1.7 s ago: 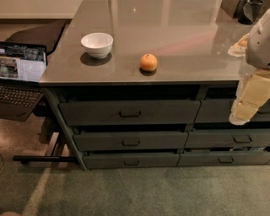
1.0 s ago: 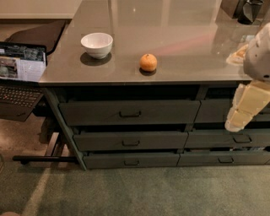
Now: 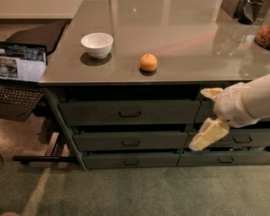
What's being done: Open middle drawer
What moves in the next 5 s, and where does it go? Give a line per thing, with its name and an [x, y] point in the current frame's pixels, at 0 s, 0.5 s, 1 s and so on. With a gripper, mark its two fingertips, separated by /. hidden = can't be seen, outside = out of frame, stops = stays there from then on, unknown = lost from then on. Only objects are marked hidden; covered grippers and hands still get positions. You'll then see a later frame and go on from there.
robot gripper: [202, 92]/[192, 148] [194, 95]/[183, 148] [188, 101]/[177, 152] [182, 110]/[174, 158] [179, 123]/[171, 168] [171, 129]/[162, 172] [160, 131]/[153, 171] [154, 133]/[147, 170] [154, 133]/[146, 169] [154, 130]/[145, 163] [154, 127]/[143, 158]

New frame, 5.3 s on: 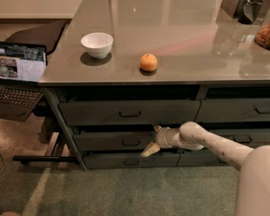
dark gray drawer with metal handle: [131, 138] [131, 138] [131, 138] [131, 139] [131, 141] [131, 142] [131, 143] [131, 145] [130, 147] stops
robot gripper: [154, 126]/[142, 155] [151, 127]/[142, 150] [148, 128]/[141, 146] [150, 130]/[144, 147] [152, 133]/[146, 149] [155, 134]/[148, 154] [159, 133]/[149, 165] [157, 138]/[151, 160] [156, 144]/[153, 154] [156, 146]/[154, 157] [156, 148]/[154, 159]

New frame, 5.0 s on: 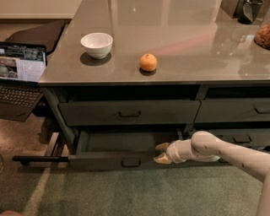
dark gray drawer with metal handle: [130, 149] [131, 151] [131, 153] [131, 155] [131, 159] stops
robot gripper: [156, 148]/[154, 159] [156, 150]/[156, 172] [157, 153]/[157, 185] [157, 160]/[157, 179] [158, 168]/[159, 180] [159, 171]/[161, 182] [159, 171]/[161, 182] [160, 163]/[162, 182] [162, 154]/[167, 185] [163, 148]/[169, 183] [162, 149]/[166, 170]

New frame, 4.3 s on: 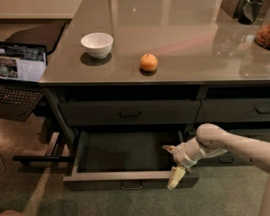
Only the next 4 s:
robot gripper: [163, 147]/[170, 187] [163, 148]/[167, 175] [162, 149]/[164, 162] [161, 150]/[161, 153] [159, 152]/[160, 155] [160, 156]/[161, 159] [161, 160]/[162, 162] [161, 163]/[163, 165] [161, 159]/[162, 170]

